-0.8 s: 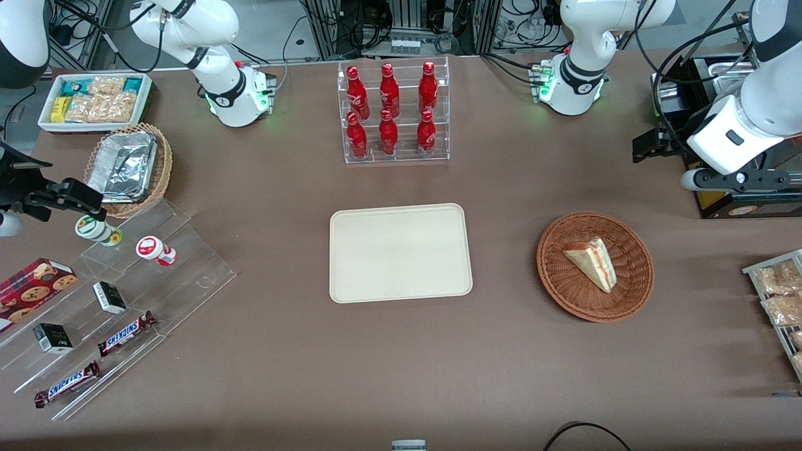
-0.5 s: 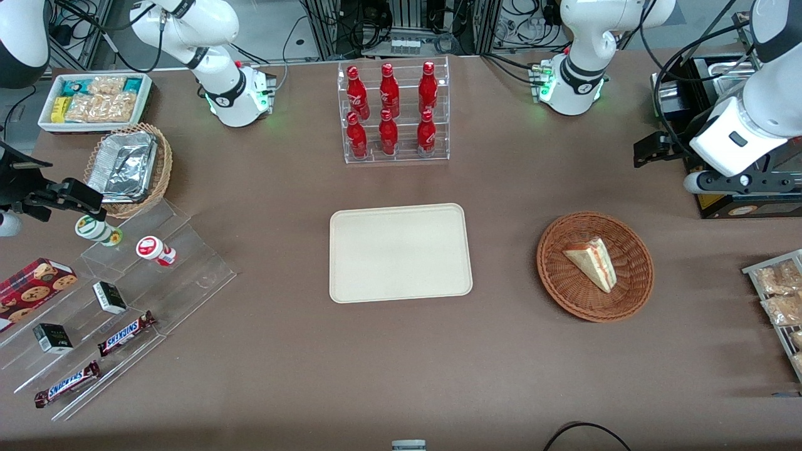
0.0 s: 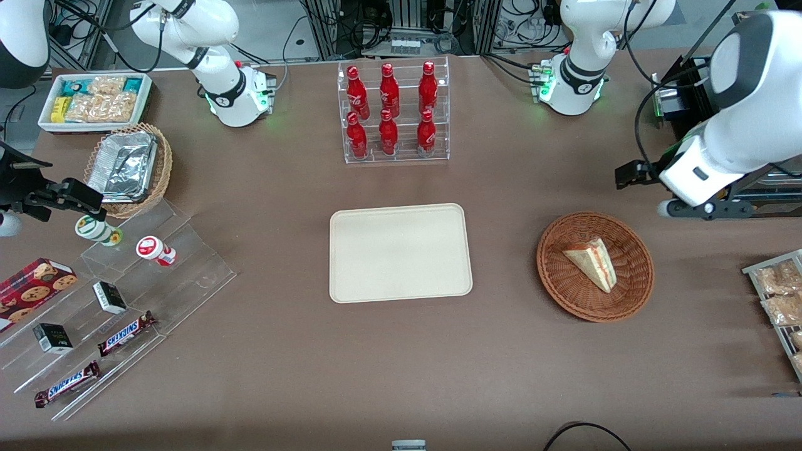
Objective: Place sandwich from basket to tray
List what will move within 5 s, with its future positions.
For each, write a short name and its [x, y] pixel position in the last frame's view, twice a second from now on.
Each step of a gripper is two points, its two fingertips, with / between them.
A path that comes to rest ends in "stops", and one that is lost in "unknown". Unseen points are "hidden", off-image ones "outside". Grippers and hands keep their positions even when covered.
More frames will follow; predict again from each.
triangular sandwich: [593, 263] [593, 263] [593, 263] [593, 263] [593, 263] [593, 263] [593, 263] [593, 263] [587, 262] [542, 259] [468, 253]
gripper: [620, 184]/[666, 185] [603, 210]/[644, 211] [589, 226]/[627, 227] [587, 239]/[622, 230] [590, 259]/[612, 235] [585, 260]/[606, 236] [580, 261]/[601, 237] [579, 259]/[596, 240] [585, 252]/[592, 245] [541, 245]/[546, 242] [460, 231]/[465, 230]

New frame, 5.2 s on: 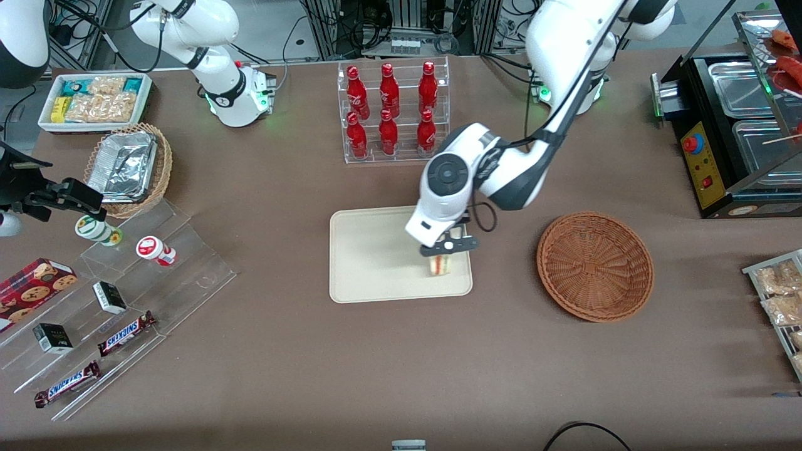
triangular sandwich: [439, 251] [401, 248] stops
gripper: [436, 230]/[442, 229] [398, 230]/[403, 229] [392, 232]/[397, 231] [394, 234]/[399, 232] [395, 234]/[400, 233] [383, 238]/[409, 230] [385, 228]/[420, 219] [435, 233]/[475, 229] [524, 234]/[568, 237] [591, 205]/[636, 215] [635, 168]/[684, 177]

